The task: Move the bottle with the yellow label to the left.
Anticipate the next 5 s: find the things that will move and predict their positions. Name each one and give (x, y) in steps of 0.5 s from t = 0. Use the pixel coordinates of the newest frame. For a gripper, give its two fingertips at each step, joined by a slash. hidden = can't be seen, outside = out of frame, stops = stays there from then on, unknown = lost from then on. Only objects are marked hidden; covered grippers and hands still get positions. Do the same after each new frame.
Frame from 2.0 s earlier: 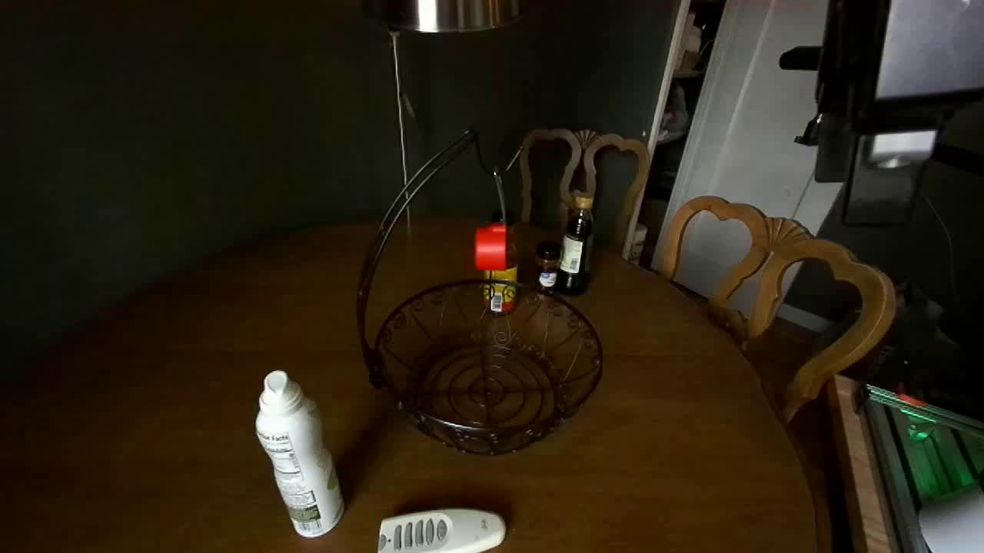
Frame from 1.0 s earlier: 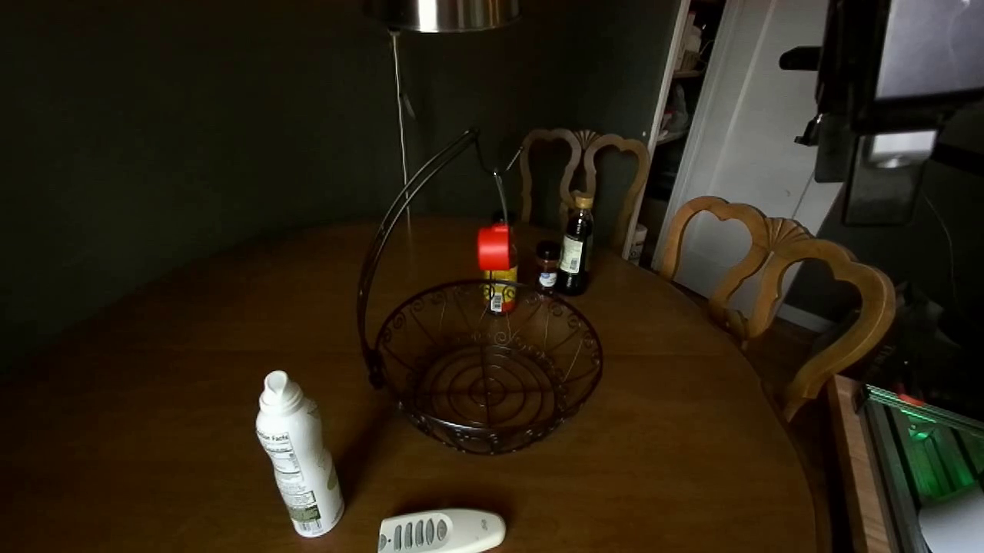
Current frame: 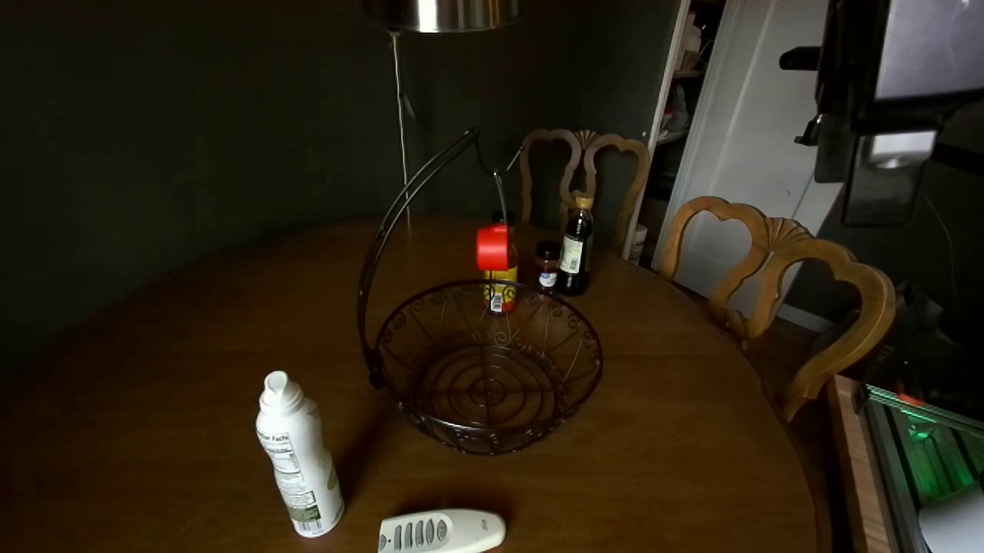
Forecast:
gripper: (830, 182)/(859, 224) (797, 153)/(786, 169) (775, 103)/(741, 102) (747, 82)/(720, 92) (725, 88)/(702, 96) (639, 120)/(630, 134) (580, 160)/(572, 178) (544, 184)/(534, 204) (516, 200)/(503, 221) (506, 220)/(495, 236) (502, 225)/(495, 235)

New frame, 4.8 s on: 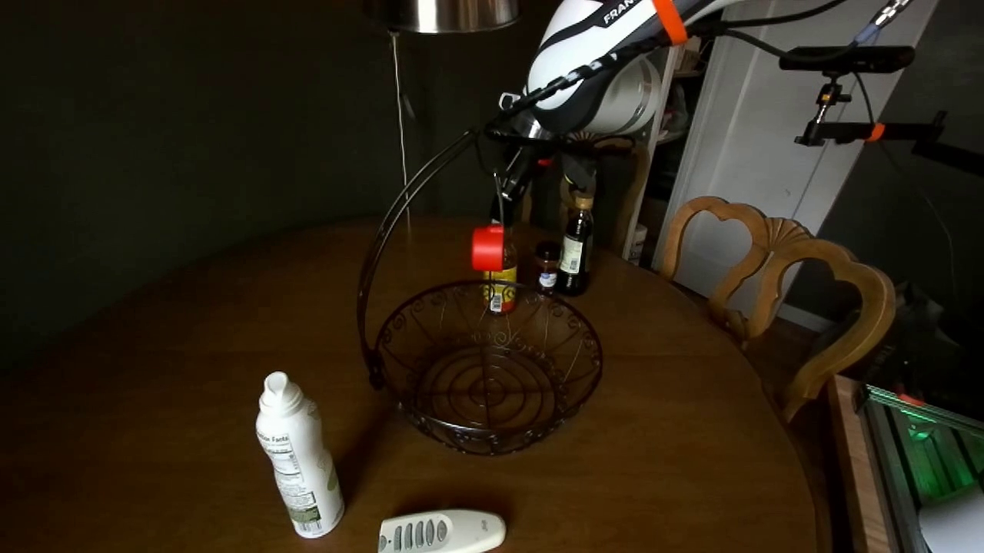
bottle with yellow label: (501, 267) (517, 247) (533, 226) (566, 203) (609, 195) (653, 214) (663, 244) (643, 285) (576, 361) (451, 445) (352, 510)
gripper: (501, 225)/(494, 235) (510, 218)/(501, 228) (531, 179)/(520, 186) (568, 146)/(556, 152) (622, 115)/(615, 120) (667, 99)/(683, 104) (631, 174)/(665, 192) (627, 183)/(661, 201) (564, 269)/(616, 300) (407, 329)/(452, 366) (291, 408)/(328, 447)

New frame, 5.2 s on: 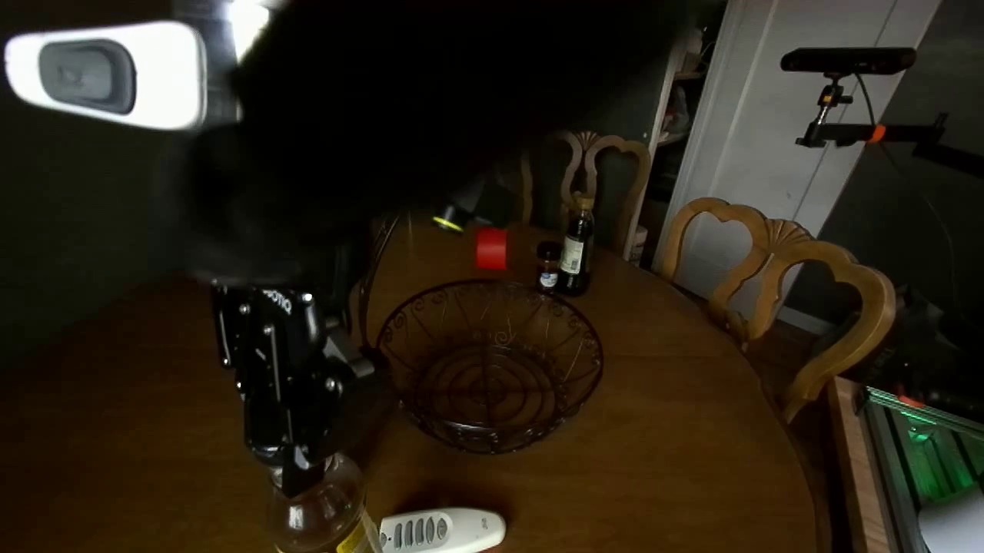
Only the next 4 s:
bottle with yellow label: (326, 536) (300, 548) (270, 551) (239, 547) stops
gripper: (267, 442)/(302, 481) (236, 485)/(269, 522) (200, 538)/outside (175, 529)/outside (120, 428)/(194, 504) (229, 286)/(278, 348) (385, 205)/(424, 262) (526, 146)/(584, 197) (530, 157)/(588, 211)

